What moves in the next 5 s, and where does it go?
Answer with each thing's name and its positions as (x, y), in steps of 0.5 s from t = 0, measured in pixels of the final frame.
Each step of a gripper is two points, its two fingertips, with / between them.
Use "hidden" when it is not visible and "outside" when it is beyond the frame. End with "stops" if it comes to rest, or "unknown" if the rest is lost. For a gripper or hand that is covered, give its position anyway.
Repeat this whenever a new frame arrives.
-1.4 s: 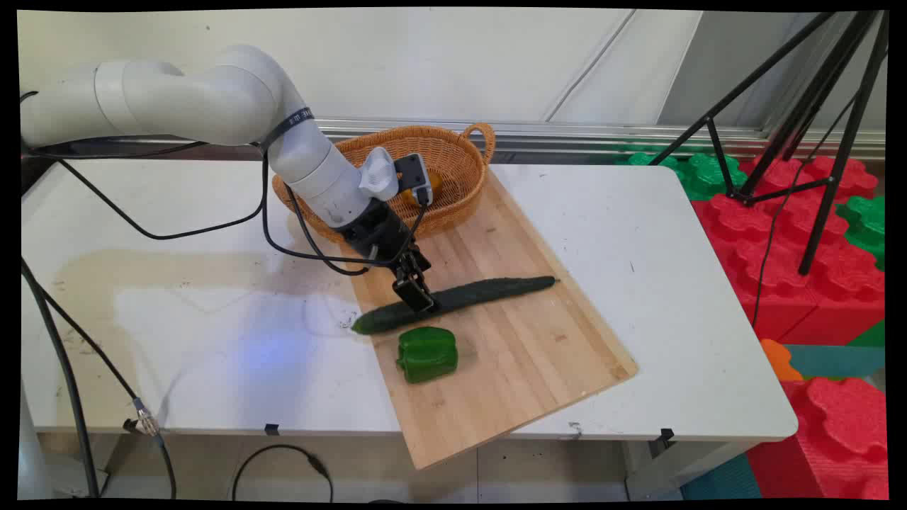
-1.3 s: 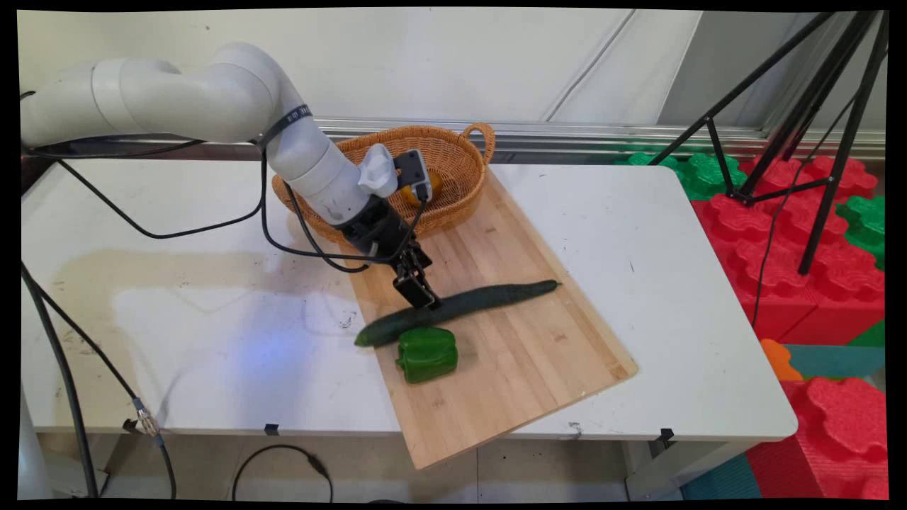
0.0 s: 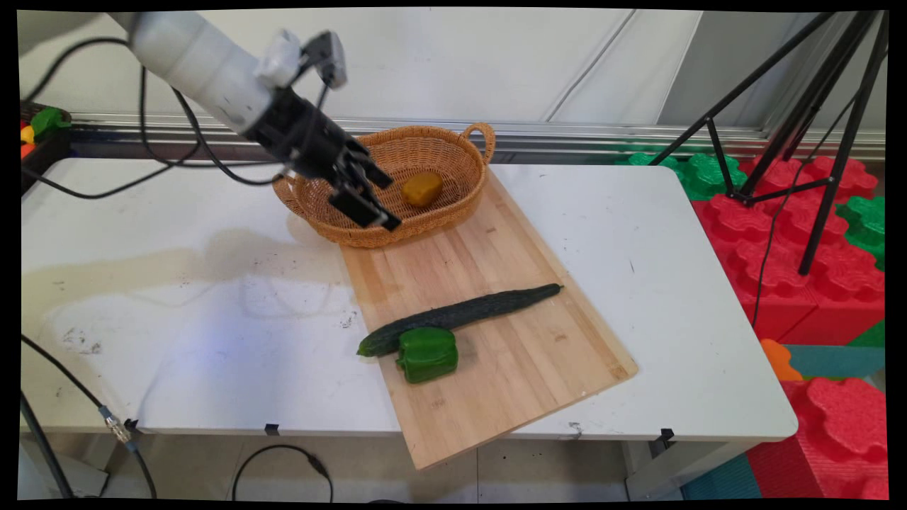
yellow-brown potato: (422, 188) (422, 188) (422, 188) (422, 188) (422, 188) (422, 188) (424, 188) (424, 186) (420, 175) (410, 152) (411, 144)
black robot gripper: (395, 227)/(390, 183) (382, 187)/(374, 146) (376, 156)/(364, 120) (396, 160)/(382, 129) (417, 181)/(403, 152) (426, 199)/(413, 171) (431, 201)/(420, 176) (434, 198)/(424, 176) (430, 187)/(420, 166) (420, 166)/(410, 144) (419, 160)/(409, 134)

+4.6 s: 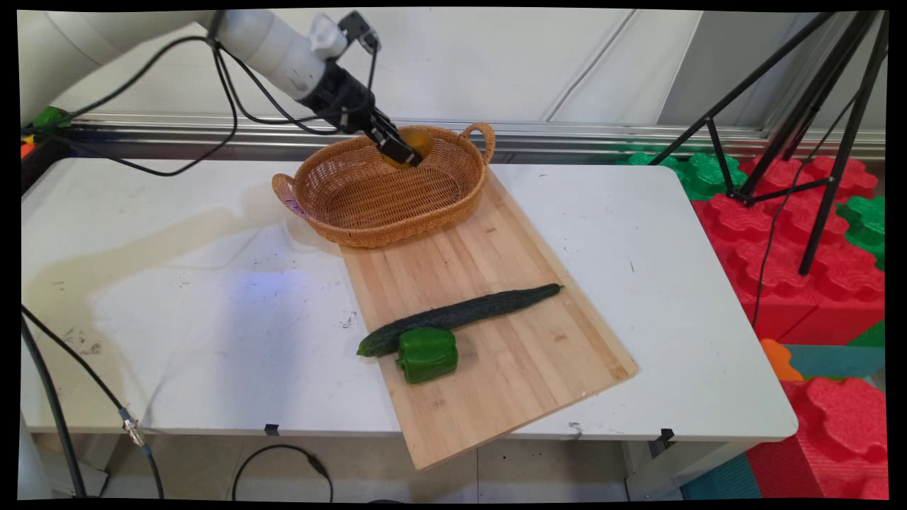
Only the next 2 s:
yellow-brown potato: (408, 147) (415, 149) (437, 177) (472, 223) (502, 271)
black robot gripper: (418, 162)/(408, 139) (423, 166)/(413, 139) (442, 195)/(434, 164) (475, 244)/(467, 210) (502, 292)/(495, 258)

